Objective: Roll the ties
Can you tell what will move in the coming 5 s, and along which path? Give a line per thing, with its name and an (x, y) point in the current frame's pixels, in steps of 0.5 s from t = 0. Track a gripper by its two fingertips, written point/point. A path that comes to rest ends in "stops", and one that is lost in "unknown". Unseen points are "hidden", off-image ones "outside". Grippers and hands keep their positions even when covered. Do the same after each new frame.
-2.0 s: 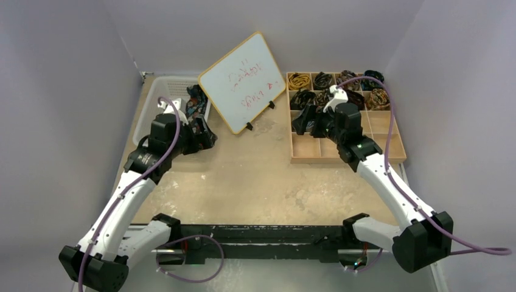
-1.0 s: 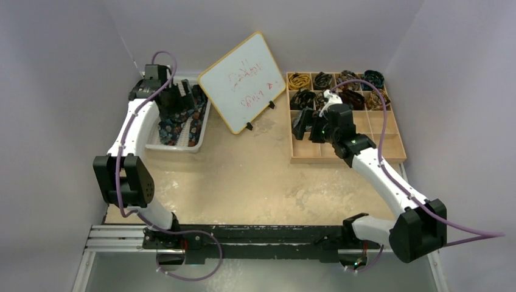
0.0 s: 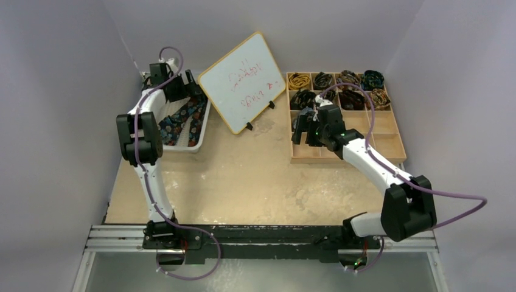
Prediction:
dark floral tie: (184, 118) (184, 118) (184, 118) (194, 121) (219, 129) (244, 137) (290, 187) (257, 193) (248, 197) stops
robot's left gripper: (185, 97)/(201, 92) (194, 98)/(208, 97) (197, 98)/(199, 98) (188, 94)/(189, 94) (182, 84)/(184, 84) (241, 112)/(242, 113) (298, 163)/(299, 164) (229, 176)/(244, 177) (229, 174)/(248, 179) (280, 197)/(296, 212) (284, 203)/(301, 215)
robot's right gripper: (293, 138)/(314, 140) (293, 137)/(314, 138) (296, 134)/(317, 135) (297, 133)/(318, 135) (293, 132)/(313, 134) (300, 123)/(319, 129) (315, 121)/(336, 131) (296, 139)/(315, 144) (295, 146)/(314, 152) (303, 144)/(321, 153) (305, 144)/(324, 153)

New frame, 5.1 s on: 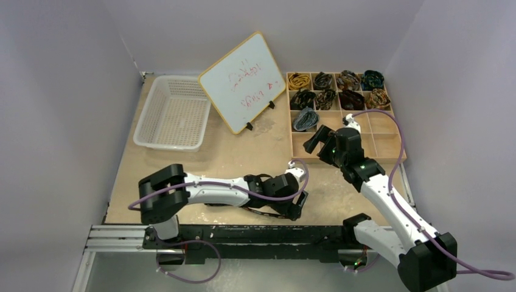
dark floral tie: (248, 197) (248, 197) (244, 197) (237, 196) (234, 196) (234, 196) (255, 179) (268, 169) (265, 176) (257, 191) (258, 190)
robot's left gripper: (283, 205)/(300, 215) (295, 208)/(298, 210) (274, 170)/(275, 171) (208, 165)/(209, 165) (199, 174)/(200, 174) (201, 174)/(202, 174) (221, 169)/(222, 168) (226, 168)/(228, 167) (216, 175)/(218, 174) (204, 185)/(205, 184) (194, 180)/(195, 179)
robot's right gripper: (305, 144)/(324, 153) (306, 144)/(325, 153) (294, 146)/(311, 147) (273, 173)/(288, 175) (271, 186)/(285, 189) (272, 191)/(277, 192) (303, 162)/(303, 162) (321, 155)/(322, 155) (322, 153)/(322, 153) (316, 172)/(316, 172) (322, 171)/(322, 171)

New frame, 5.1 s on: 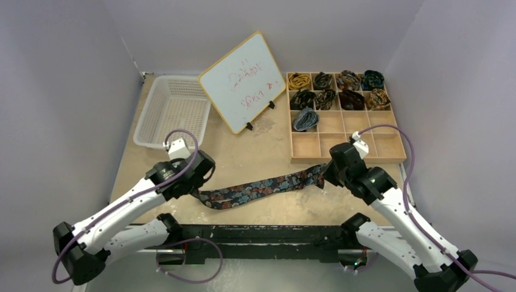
dark floral tie: (258, 190) (254, 179) (260, 180) (261, 181) (261, 181) (261, 182) (262, 183) (264, 185) (269, 187) (281, 187) (293, 182)
robot's left gripper: (195, 179)/(196, 178) (182, 162)/(183, 161) (175, 176)/(190, 161) (174, 169)/(193, 154) (178, 173)/(197, 159) (177, 173)/(196, 158) (176, 173)/(196, 159) (178, 172)/(198, 159) (180, 171)/(200, 158) (183, 168)/(203, 157) (184, 168)/(203, 156)
robot's right gripper: (322, 171)/(322, 171) (325, 171)/(325, 171) (328, 161)/(338, 170) (283, 152)/(301, 156) (241, 182)/(253, 164) (232, 190)/(239, 171) (233, 188)/(238, 176) (242, 190)/(243, 186) (246, 191)/(247, 188) (262, 187)/(265, 184) (268, 181)/(276, 174)

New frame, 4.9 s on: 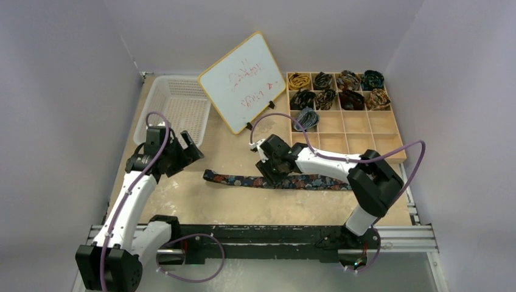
robot's left gripper: (183, 167)/(203, 155) (186, 174)/(204, 161) (186, 180)/(201, 163) (185, 182)/(200, 165) (183, 180)/(198, 163) (186, 183)/(201, 165) (190, 187)/(204, 171) (193, 193)/(206, 177) (197, 192)/(209, 178) stops
robot's right gripper: (269, 183)/(275, 178) (239, 169)/(250, 157) (218, 187)/(224, 171) (217, 187)/(219, 177) (220, 191)/(221, 186) (221, 183)/(227, 166) (226, 184)/(237, 169) (220, 189)/(228, 174) (224, 189)/(226, 183) (232, 197)/(235, 190) (220, 188)/(223, 183)

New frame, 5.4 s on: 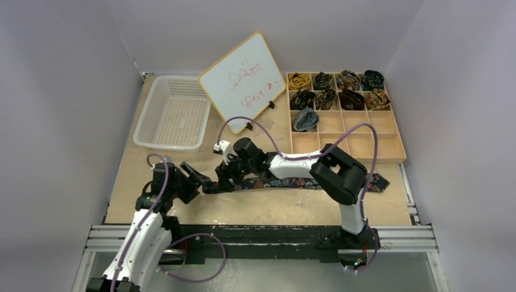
robot's left gripper: (199, 191)/(208, 178) (200, 188)/(206, 180) (203, 190)/(205, 188) (203, 188)/(204, 187) (203, 188)/(204, 187) (204, 186)/(204, 185) (209, 186)/(210, 185) (205, 181)/(206, 180) (194, 184)/(201, 174) (190, 179)/(198, 167) (189, 178)/(198, 167)
robot's right gripper: (218, 188)/(225, 178) (245, 169)/(257, 165) (257, 167)/(271, 168) (272, 177)/(284, 182) (285, 171)/(296, 177) (285, 166)/(295, 172) (302, 169)/(311, 177) (274, 153)/(290, 153) (246, 177)/(254, 158) (245, 194)/(248, 173) (245, 189)/(247, 176)

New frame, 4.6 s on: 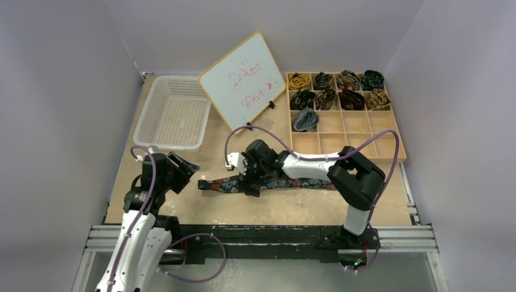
robot's right gripper: (246, 193)/(249, 172) (244, 190)/(245, 179) (241, 198)/(243, 184) (242, 199)/(244, 188) (244, 195)/(244, 192) (241, 193)/(241, 193) (240, 195)/(241, 194) (239, 190)/(240, 189) (239, 191)/(241, 182) (241, 185)/(247, 179) (246, 183)/(250, 182)

